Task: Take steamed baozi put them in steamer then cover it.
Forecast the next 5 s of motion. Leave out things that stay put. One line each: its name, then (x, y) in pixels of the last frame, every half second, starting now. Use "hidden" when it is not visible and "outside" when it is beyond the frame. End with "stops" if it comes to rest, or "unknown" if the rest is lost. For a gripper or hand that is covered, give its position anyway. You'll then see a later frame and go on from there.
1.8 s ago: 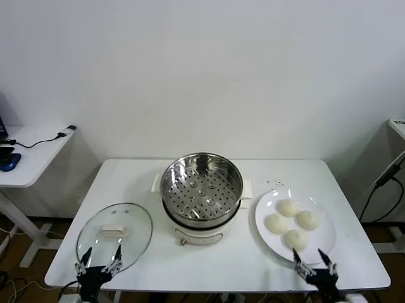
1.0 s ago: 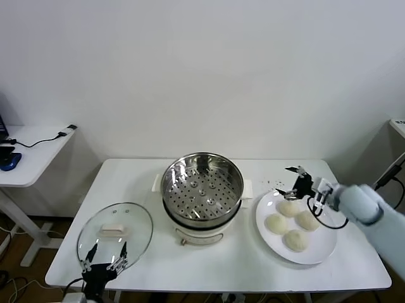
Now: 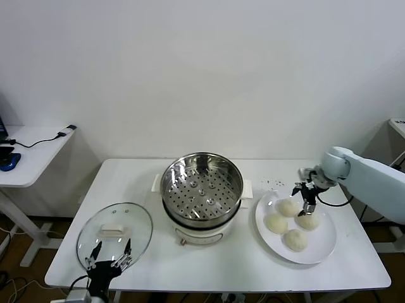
white steamed baozi: (288, 208) (274, 190) (260, 172) (246, 155) (222, 168) (203, 178) stops
robot's right gripper: (296, 203) (291, 206) (285, 188) (233, 158) (212, 169) (205, 173) (202, 170) (250, 147) (289, 190) (285, 214) (281, 219)

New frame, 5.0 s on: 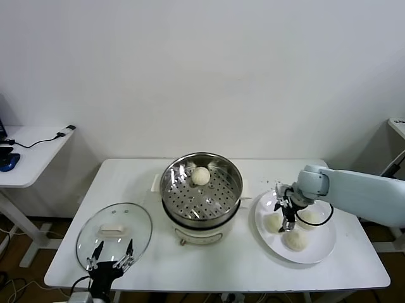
white steamed baozi: (277, 223) (277, 215) (267, 190) (229, 162) (190, 173) (184, 188) (181, 191) stops
robot's right gripper: (281, 219) (281, 219) (277, 178) (219, 150) (190, 175) (187, 186) (185, 183) (238, 157) (302, 200) (307, 229) (302, 236)

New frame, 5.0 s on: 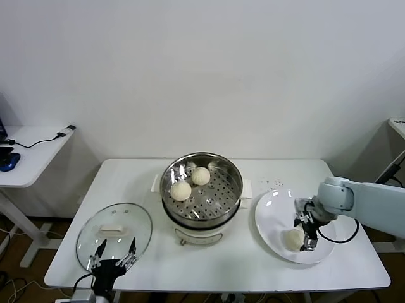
white steamed baozi: (296, 240) (294, 230) (277, 200) (236, 177) (211, 198) (206, 204) (201, 209) stops
robot's right gripper: (302, 236) (300, 236) (284, 185) (228, 170) (208, 197) (201, 207) (205, 192) (275, 161) (313, 195) (315, 214) (313, 219)

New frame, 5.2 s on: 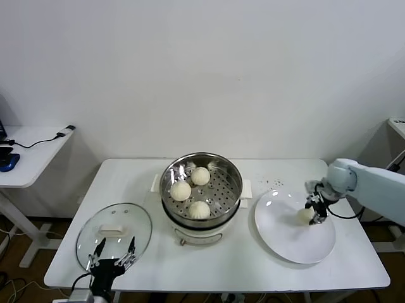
white steamed baozi: (307, 216) (274, 166) (230, 172) (223, 191) (222, 193) stops
robot's left gripper: (116, 243) (118, 239) (117, 237) (117, 236) (118, 237) (119, 235) (111, 228) (102, 222) (86, 226) (92, 239) (99, 233)
robot's right gripper: (311, 213) (274, 163) (237, 172) (230, 189) (228, 188) (227, 160) (249, 137) (281, 169) (299, 225) (309, 241) (316, 246)

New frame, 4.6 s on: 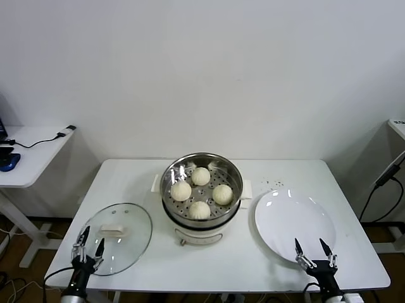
glass lid with white handle: (115, 239) (115, 239) (115, 239) (110, 236) (98, 221) (99, 193) (136, 181) (181, 181) (194, 183) (199, 185) (201, 186)
robot's left gripper: (93, 239) (100, 231) (102, 228) (101, 229) (86, 215) (73, 176) (120, 165) (169, 165) (191, 169) (192, 170) (191, 173)
robot's right gripper: (310, 243) (317, 247) (318, 248) (317, 248) (316, 244) (316, 240) (314, 238) (321, 239) (327, 241) (329, 241) (329, 243)

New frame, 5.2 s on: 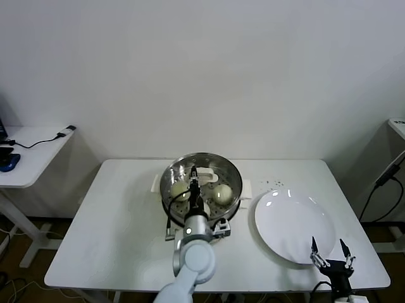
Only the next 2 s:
robot's left gripper: (191, 173) (192, 175) (180, 172) (126, 193) (115, 220)
robot's right gripper: (329, 243) (325, 241) (320, 237) (315, 233) (312, 234)

